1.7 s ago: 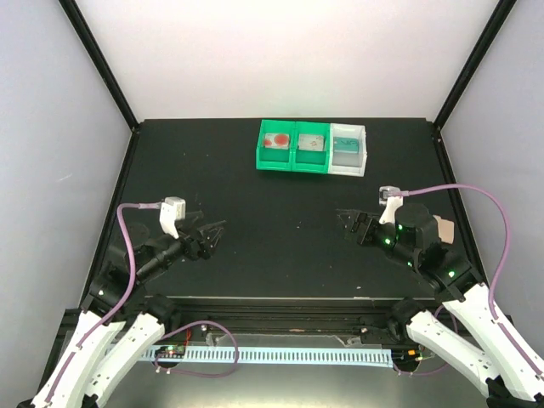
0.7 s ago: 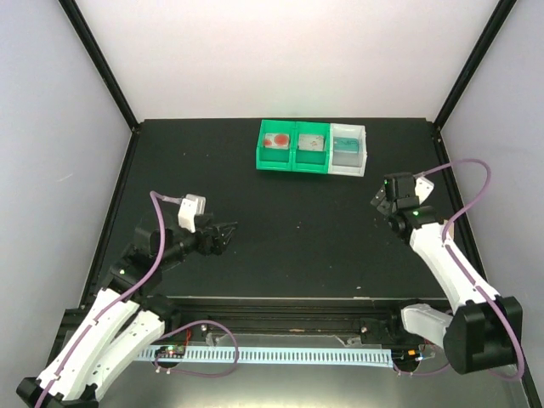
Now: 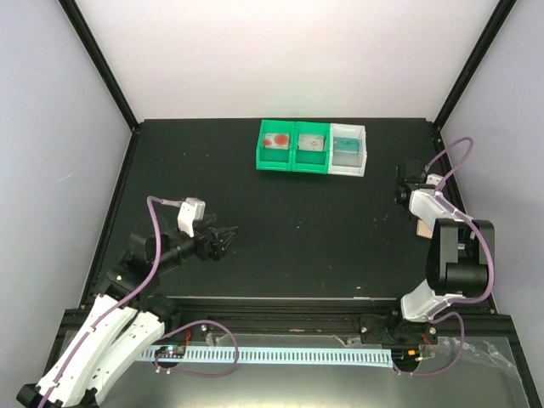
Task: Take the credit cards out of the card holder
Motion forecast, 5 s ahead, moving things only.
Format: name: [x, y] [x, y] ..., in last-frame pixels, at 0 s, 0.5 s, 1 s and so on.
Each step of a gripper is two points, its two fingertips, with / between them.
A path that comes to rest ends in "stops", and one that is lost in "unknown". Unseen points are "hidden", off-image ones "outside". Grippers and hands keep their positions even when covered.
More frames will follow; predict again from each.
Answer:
pink card holder: [435, 229] [420, 225] [406, 222] [389, 219] [353, 228] [318, 241] [304, 247] [302, 246] [294, 240] stops
robot's left gripper: [215, 218]/[238, 230] [217, 219]/[239, 232] [216, 219]/[239, 232] [214, 217]/[237, 231] [211, 216]/[235, 228] [209, 217]/[234, 228] [222, 224]/[245, 231] [229, 234]/[250, 239] [233, 239]/[252, 242] [241, 245]/[255, 245] [263, 235]/[273, 235]
robot's right gripper: [424, 209]/[434, 213] [436, 224]/[445, 226] [424, 221]/[434, 223] [382, 216]/[392, 216] [352, 226]/[363, 225] [305, 244]/[315, 241] [301, 246]/[314, 246] [302, 250]/[317, 259] [299, 244]/[303, 247] [304, 239]/[304, 239] [302, 234]/[309, 235]

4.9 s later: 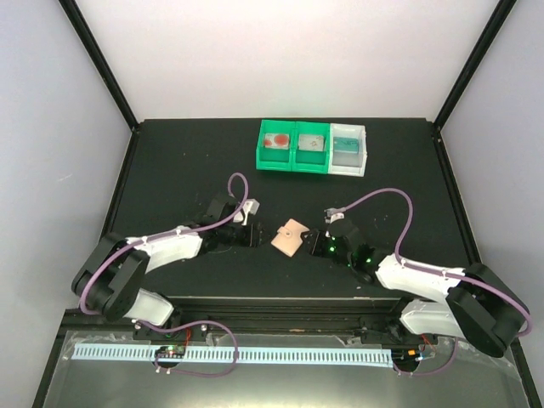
pink card holder: [291, 237] [294, 237] [296, 237] [294, 235] [291, 235] [291, 235] [291, 235] [288, 237] [285, 242] [282, 249] [281, 252]
robot's left gripper: [261, 236]/[272, 236] [271, 241]/[281, 241] [278, 248]/[278, 248] [277, 253]/[282, 252] [276, 246]/[282, 245] [272, 248]/[281, 248] [278, 247]/[281, 248] [276, 249]/[281, 249] [273, 245]/[283, 246] [272, 248]/[282, 249] [267, 247]/[278, 250]
robot's right gripper: [302, 235]/[309, 236] [305, 231]/[313, 233] [302, 238]/[313, 241] [304, 237]/[315, 240] [300, 234]/[303, 236] [301, 233]/[306, 234] [297, 233]/[305, 236] [299, 234]/[299, 234] [296, 241]/[296, 241] [288, 247]/[288, 247] [288, 247]/[288, 247]

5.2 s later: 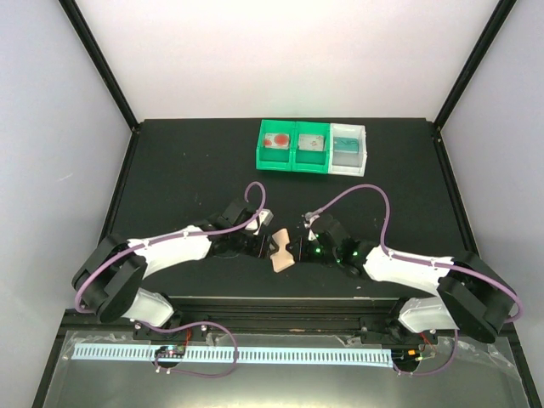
robot's left gripper: [266, 246]/[276, 249] [256, 251]/[267, 253] [260, 252]/[272, 255] [262, 254]/[273, 256] [268, 255]/[269, 255] [269, 252]/[270, 252] [270, 253]/[270, 254] stops
robot's right gripper: [288, 247]/[288, 247] [290, 246]/[290, 246] [290, 246]/[290, 246] [291, 248]/[292, 248] [291, 250]/[294, 250] [291, 258]/[305, 258] [280, 253]/[296, 253] stops

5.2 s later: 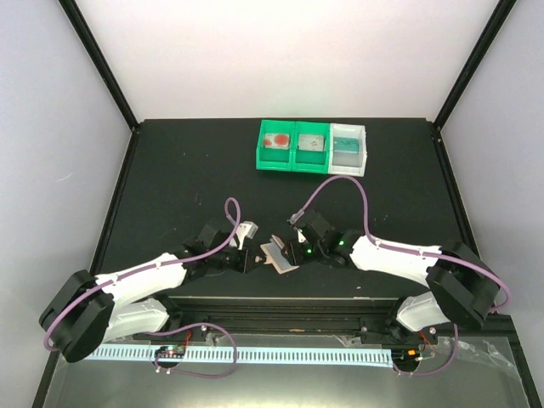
pink card holder: [281, 255] [281, 254] [281, 254] [281, 255] [283, 256] [286, 259] [289, 260] [291, 261] stops
robot's left gripper: [264, 259]/[265, 259] [262, 261]/[263, 261] [261, 261]/[261, 261] [260, 262]/[260, 262] [249, 260]/[255, 260] [250, 263]/[261, 262] [262, 260]/[265, 259] [265, 259]/[266, 259] stops
robot's right gripper: [283, 253]/[294, 249] [285, 252]/[296, 249] [283, 253]/[298, 249] [285, 253]/[295, 250] [301, 262]/[304, 262] [304, 265]/[305, 265] [304, 266]/[308, 266] [300, 246]/[319, 246] [281, 257]/[300, 254] [288, 266]/[296, 265] [290, 267]/[294, 267]

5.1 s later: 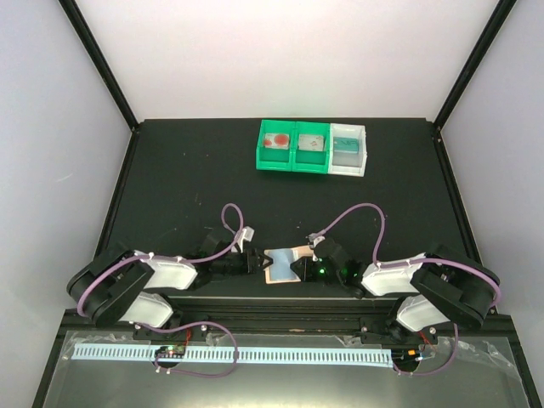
pink card holder: [289, 264] [289, 264] [290, 266] [291, 269] [290, 272] stops
robot's left gripper: [263, 263]/[272, 261] [256, 264]/[267, 263] [266, 264]/[269, 263] [267, 263]/[268, 263] [264, 267]/[265, 267] stops
robot's right gripper: [291, 267]/[294, 267] [291, 267]/[294, 267] [291, 267]/[295, 267] [283, 267]/[298, 266] [273, 272]/[290, 268] [273, 275]/[290, 271] [276, 274]/[292, 270] [287, 270]/[303, 266] [290, 263]/[307, 259] [276, 269]/[295, 264] [270, 274]/[286, 270]

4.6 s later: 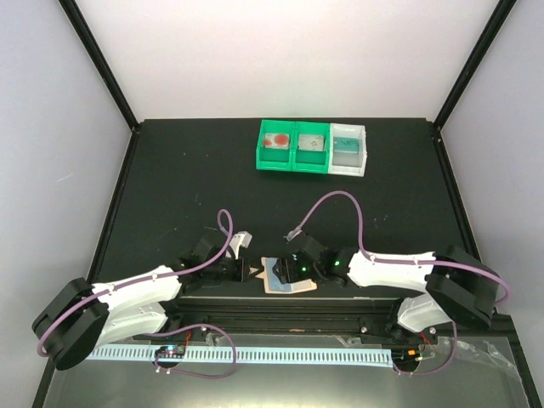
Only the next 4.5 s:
robot's right gripper: [274, 270]/[292, 266] [272, 273]/[288, 270] [291, 269]/[304, 266] [282, 264]/[294, 260] [270, 273]/[285, 269] [270, 276]/[286, 271] [284, 273]/[300, 268] [281, 268]/[296, 263] [278, 272]/[293, 267] [274, 265]/[294, 258]

